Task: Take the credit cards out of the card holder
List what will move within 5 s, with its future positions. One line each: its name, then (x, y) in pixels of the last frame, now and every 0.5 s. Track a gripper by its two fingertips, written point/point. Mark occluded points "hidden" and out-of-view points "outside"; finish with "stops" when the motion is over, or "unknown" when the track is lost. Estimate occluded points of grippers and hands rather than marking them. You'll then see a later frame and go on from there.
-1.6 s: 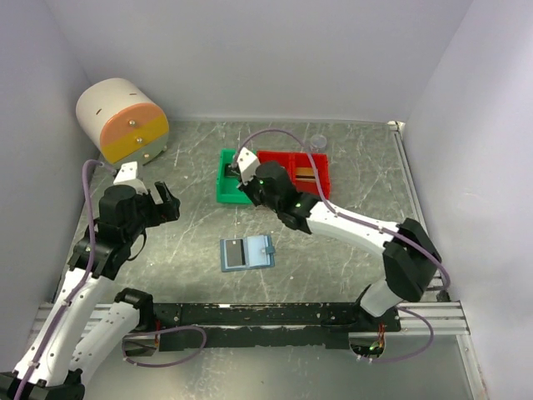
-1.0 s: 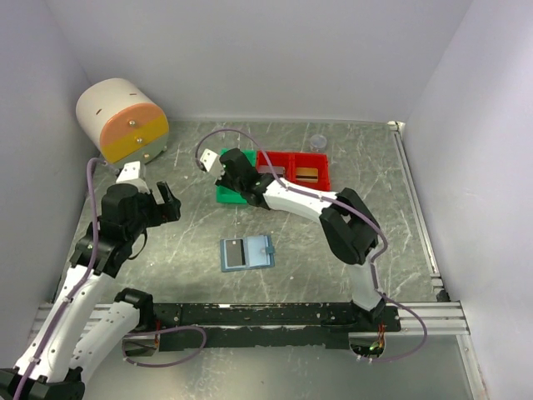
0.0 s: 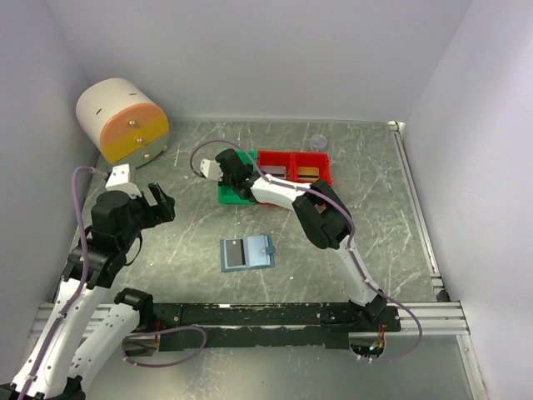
robot's left gripper: (143, 205)/(172, 199) (144, 205)/(173, 199) (147, 206)/(175, 200) (151, 206)/(179, 202) (153, 207)/(181, 203) (158, 207)/(185, 204) (197, 234)/(214, 230) (215, 249)/(230, 247) (223, 256)/(231, 256) stops
robot's right gripper: (240, 170)/(241, 169) (242, 170)/(242, 167) (241, 174)/(245, 164) (239, 177)/(245, 162) (237, 156)/(262, 138) (255, 208)/(275, 205) (243, 247)/(252, 247) (241, 250)/(248, 250) stops

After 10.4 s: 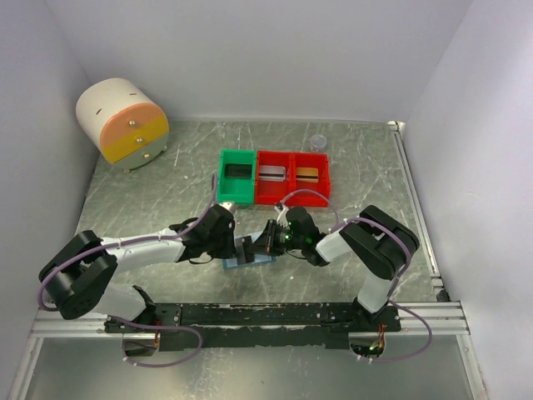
black credit card with chip: (244, 250) (251, 241) (254, 236) (260, 221) (258, 188) hidden hidden hidden hidden hidden hidden
robot's left gripper: (234, 253)/(235, 253) (225, 248)/(230, 249) (203, 230)/(228, 231) (155, 205)/(183, 198) (151, 207)/(179, 201) (140, 205)/(169, 197) (133, 204)/(163, 195) (135, 205)/(164, 196) (136, 204)/(165, 196) (164, 199)/(191, 200) (170, 201)/(196, 203)
robot's right gripper: (248, 249)/(249, 250) (255, 241)/(256, 241) (260, 237)/(261, 237) (265, 224)/(265, 223) (262, 195)/(263, 194) (237, 174)/(238, 173) (235, 177)/(235, 176) (239, 174)/(239, 172) (240, 170)/(240, 169) (241, 170)/(241, 169) (243, 170)/(244, 167)

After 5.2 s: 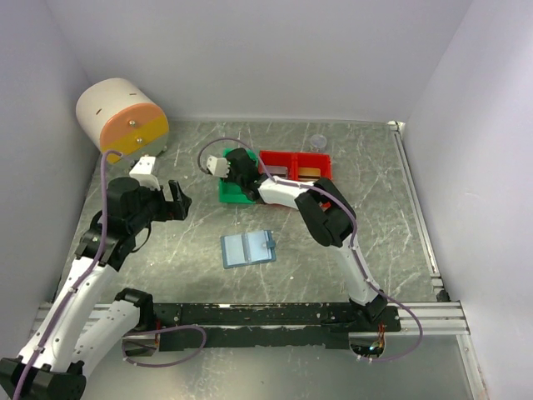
robot's left gripper: (162, 198)/(189, 199) (156, 197)/(184, 197) (146, 197)/(175, 194) (151, 202)/(179, 195) (222, 189)/(250, 186) (205, 204)/(232, 200) (159, 196)/(186, 187) (137, 203)/(166, 193) (138, 200)/(166, 192) (152, 204)/(180, 200) (151, 203)/(178, 199)
robot's right gripper: (242, 170)/(244, 160) (237, 178)/(242, 158) (224, 165)/(238, 144) (239, 191)/(266, 179) (291, 195)/(321, 197) (285, 233)/(306, 240) (246, 243)/(268, 243) (229, 249)/(253, 246) (224, 246)/(245, 243) (230, 249)/(249, 245) (224, 246)/(244, 242)

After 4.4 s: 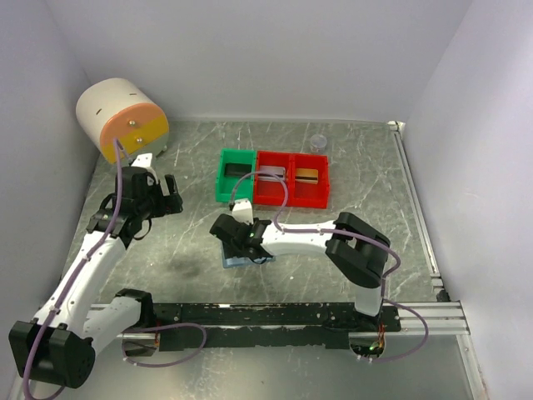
robot's left gripper: (153, 204)/(180, 200) (152, 204)/(179, 199) (144, 201)/(172, 194) (144, 201)/(173, 195) (162, 201)/(188, 199) (214, 237)/(230, 237) (228, 253)/(244, 253) (237, 258)/(252, 259) (244, 254)/(259, 254) (247, 251)/(262, 252) (262, 246)/(278, 248)
robot's right gripper: (231, 249)/(250, 246) (226, 247)/(245, 243) (226, 247)/(242, 244) (233, 246)/(237, 245) (243, 244)/(246, 244) (245, 241)/(247, 242) (242, 243)/(244, 244) (243, 244)/(246, 245) (243, 244)/(247, 245) (242, 230)/(254, 233) (270, 226)/(291, 231)

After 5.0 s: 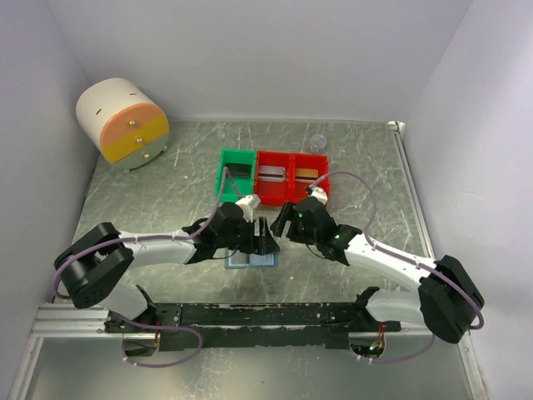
robot's left gripper: (263, 246)/(279, 249) (264, 247)/(282, 255) (205, 223)/(230, 222) (175, 232)/(200, 222) (169, 235)/(194, 224) (170, 234)/(195, 224) (181, 237)/(206, 230) (208, 241)/(227, 239) (223, 248)/(236, 247) (237, 254)/(244, 254) (241, 256)/(248, 256)
robot's right gripper: (272, 226)/(292, 231) (283, 223)/(305, 228) (261, 228)/(276, 230) (229, 244)/(245, 242) (230, 246)/(247, 243) (236, 244)/(243, 243) (240, 246)/(241, 246) (243, 246)/(244, 246) (243, 244)/(244, 244) (243, 243)/(244, 244) (245, 240)/(248, 241)

